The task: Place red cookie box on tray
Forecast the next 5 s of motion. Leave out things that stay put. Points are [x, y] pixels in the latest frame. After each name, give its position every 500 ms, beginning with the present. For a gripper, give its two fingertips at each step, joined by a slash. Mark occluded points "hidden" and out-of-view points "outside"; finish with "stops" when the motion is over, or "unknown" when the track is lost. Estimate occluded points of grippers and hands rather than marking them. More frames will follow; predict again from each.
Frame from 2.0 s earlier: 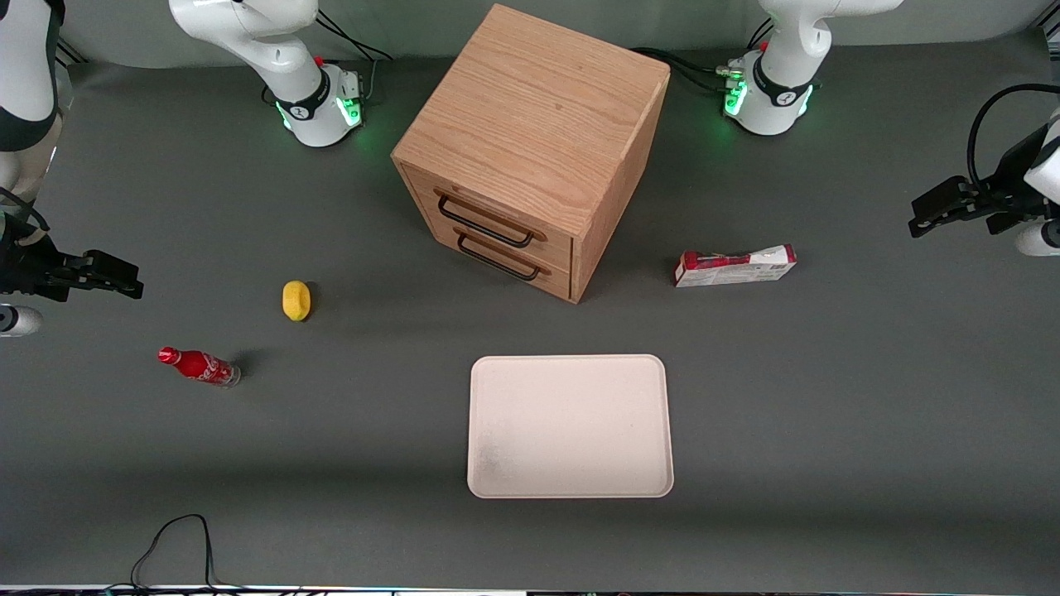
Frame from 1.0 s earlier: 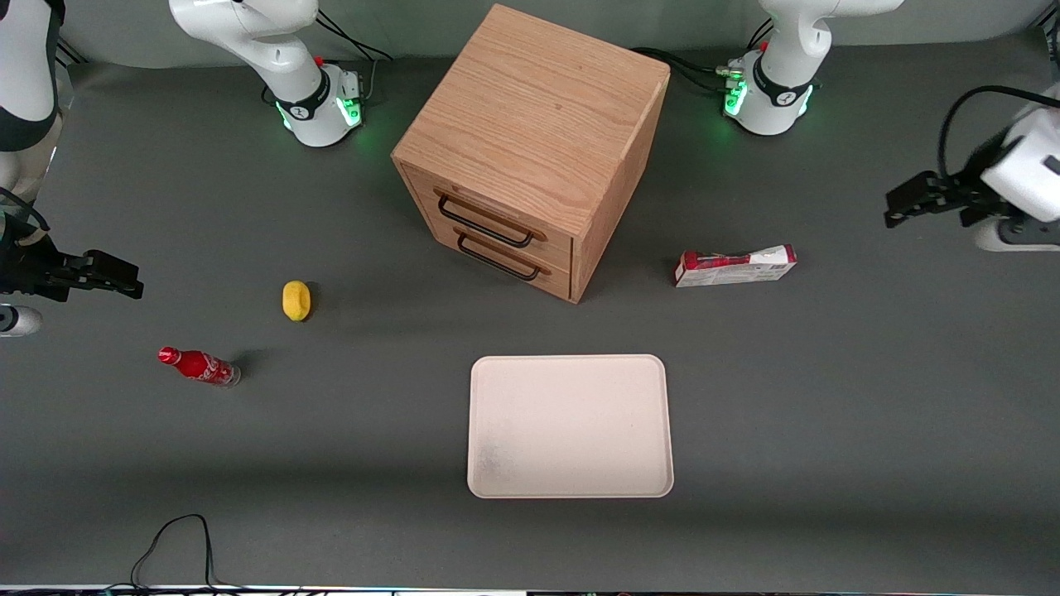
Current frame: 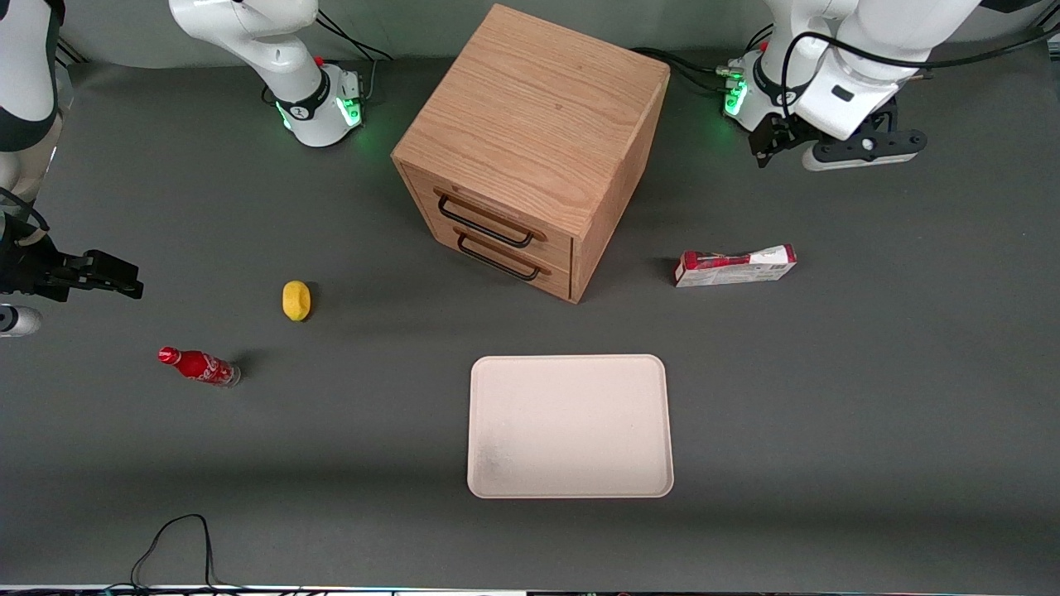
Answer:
red and white cookie box: [734, 267] [734, 267] [734, 267] [734, 267] [734, 267] [734, 267] [734, 267] [734, 267] [734, 268] [739, 267] [769, 247]
gripper: [762, 162]/[822, 155] [778, 183]/[818, 147] [795, 208]/[798, 157] [797, 233]/[785, 184] [775, 260]/[762, 216] [755, 280]/[744, 239] [750, 279]/[739, 239] [745, 282]/[736, 243] [739, 270]/[736, 261] [738, 268]/[738, 266] [772, 244]/[771, 242]

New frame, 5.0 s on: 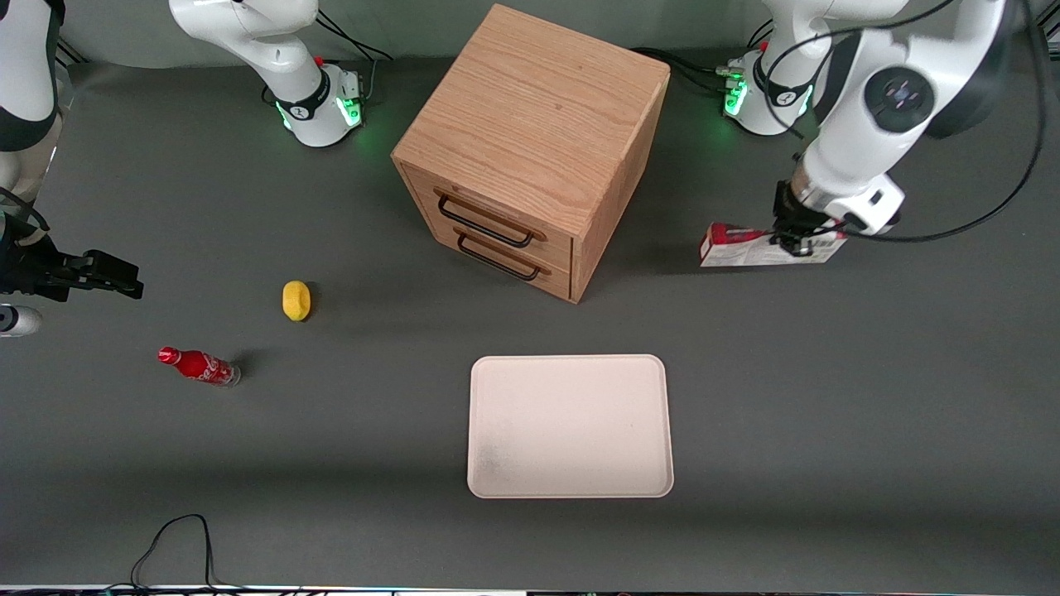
red and white cookie box: [772, 245] [819, 204] [839, 215] [796, 286] [730, 324] [688, 339] [677, 338] [667, 377] [657, 403] [652, 411] [649, 412]
gripper: [775, 241]/[774, 240] [823, 197]/[822, 196] [843, 213]/[843, 212] [793, 283]/[794, 282] [724, 328]/[725, 328] [685, 340]/[686, 340] [675, 333]/[677, 333] [665, 379]/[666, 379] [658, 405]/[659, 404] [647, 410]/[649, 410] [642, 417]/[659, 417]

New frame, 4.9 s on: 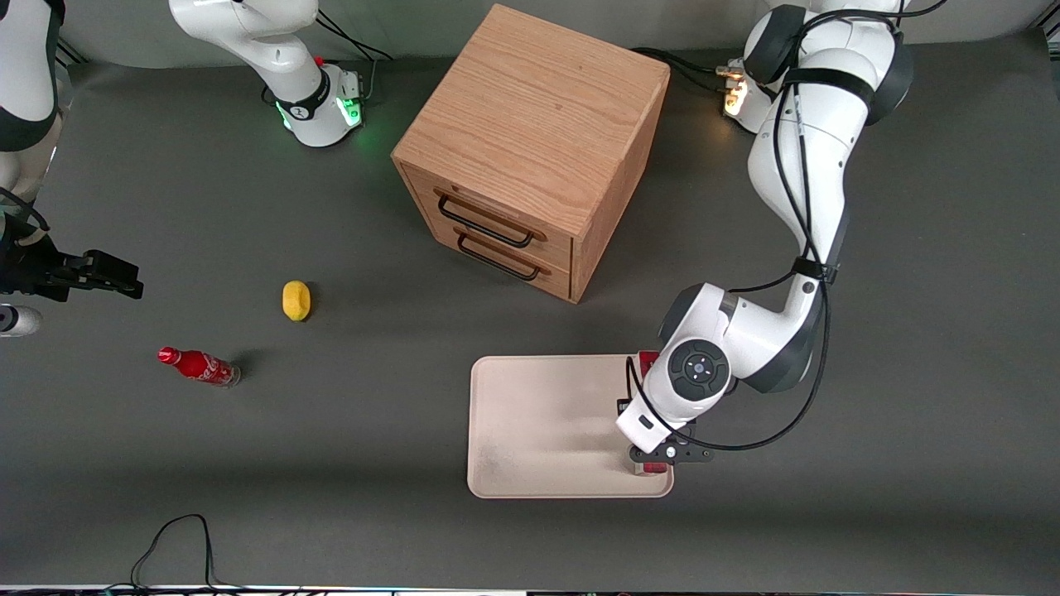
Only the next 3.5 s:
gripper: [645, 416]/[653, 416] [633, 411]/[681, 410] [636, 348]/[697, 345] [677, 291]/[749, 283] [786, 275]/[859, 260] [871, 251]/[943, 244] [916, 258]/[989, 252] [925, 259]/[997, 253]

